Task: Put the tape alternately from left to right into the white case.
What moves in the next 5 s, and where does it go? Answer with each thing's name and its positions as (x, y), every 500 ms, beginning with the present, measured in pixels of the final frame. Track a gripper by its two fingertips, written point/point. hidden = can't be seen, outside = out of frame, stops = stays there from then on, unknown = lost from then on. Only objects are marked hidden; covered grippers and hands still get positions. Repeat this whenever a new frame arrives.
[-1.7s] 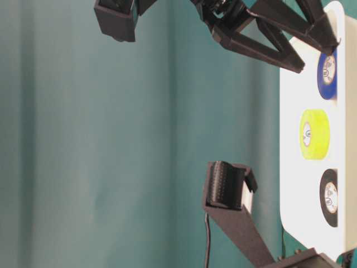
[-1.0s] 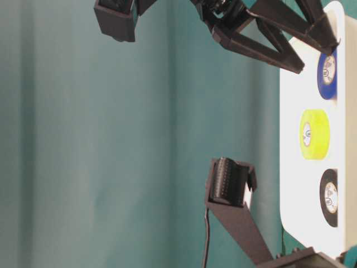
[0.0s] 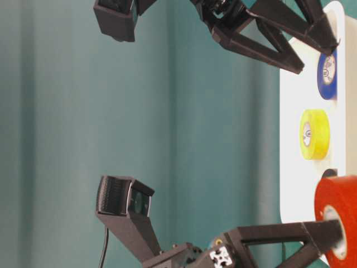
red tape roll: (346, 226) (304, 198) (280, 165) (295, 142) (311, 138) (319, 137) (328, 135) (333, 134) stops
left gripper: (345, 232)/(341, 222) (299, 204)/(298, 195) (276, 170)/(277, 163) (292, 147)/(291, 144) (308, 144)/(304, 142) (309, 154)/(304, 152) (311, 165)/(304, 162) (320, 183)/(313, 184) (341, 216)/(340, 229) (353, 236)/(356, 257) (351, 232)/(356, 253)
right gripper: (301, 70)/(334, 51) (300, 72)/(332, 53) (300, 72)/(331, 54) (300, 72)/(331, 54) (298, 73)/(330, 55) (299, 73)/(330, 54) (299, 73)/(331, 54) (301, 71)/(333, 52) (305, 68)/(337, 48) (309, 65)/(341, 43) (309, 55)/(345, 22)

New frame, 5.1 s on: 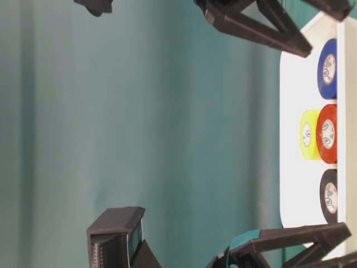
white tape roll: hidden hidden hidden hidden hidden hidden hidden hidden hidden (339, 29) (299, 52)
right gripper: (309, 53)/(346, 17) (336, 25)/(356, 0) outside outside outside outside outside outside outside (324, 38)/(337, 25) (284, 60)/(291, 54)

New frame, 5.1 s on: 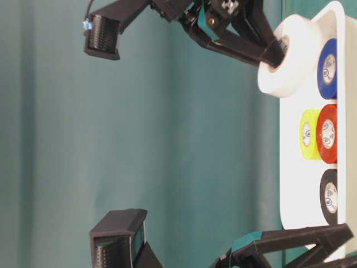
white tape roll: (290, 56) (277, 68) (289, 74) (293, 77) (294, 78) (295, 79) (314, 82) stops
left gripper: (353, 233)/(356, 255) (353, 233)/(356, 255) (353, 233)/(356, 255) (353, 233)/(356, 255) (354, 233)/(356, 255) (354, 234)/(356, 255) (355, 234)/(356, 256) (354, 234)/(356, 255) (354, 233)/(356, 254) (353, 231)/(356, 251) (349, 226)/(356, 244)
right gripper: (275, 65)/(281, 60) (267, 73)/(272, 69) (282, 79)/(286, 76) (286, 83)/(290, 80) (287, 83)/(291, 80) (285, 83)/(290, 80) (285, 82)/(290, 78) (259, 67)/(268, 59) (233, 52)/(245, 40) (235, 37)/(251, 14) (261, 16)/(281, 0)

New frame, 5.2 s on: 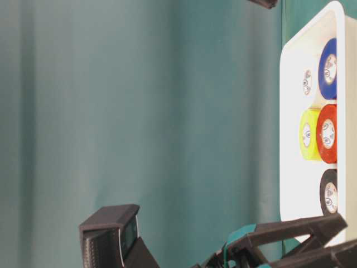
left gripper: (346, 222)/(356, 240) (347, 177)/(356, 203) (345, 122)/(356, 151) (343, 64)/(356, 94) (351, 17)/(356, 44) (356, 5)/(356, 25) (356, 0)/(356, 16) (356, 0)/(356, 12) (356, 0)/(356, 9) (356, 3)/(356, 14) (351, 19)/(356, 32)

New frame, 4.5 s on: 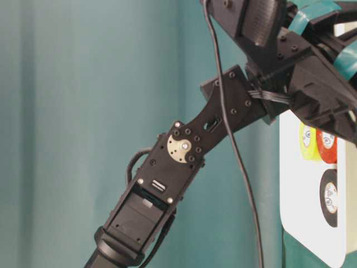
green tape roll: hidden hidden hidden (336, 54) (303, 128) (286, 173) (286, 186) (298, 187) (310, 188) stops
left gripper: (356, 3)/(356, 14) (350, 19)/(356, 33) (343, 36)/(356, 52) (330, 64)/(350, 81) (297, 133)/(318, 143) (282, 176)/(299, 183) (280, 186)/(295, 192) (281, 188)/(300, 196) (282, 189)/(304, 199) (291, 194)/(316, 206) (302, 199)/(329, 214)

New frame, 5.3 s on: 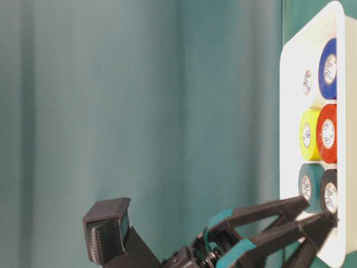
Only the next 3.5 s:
left gripper: (308, 202)/(337, 219) (312, 207)/(339, 222) (296, 216)/(320, 233) (265, 242)/(285, 257) (249, 263)/(268, 267) outside outside outside

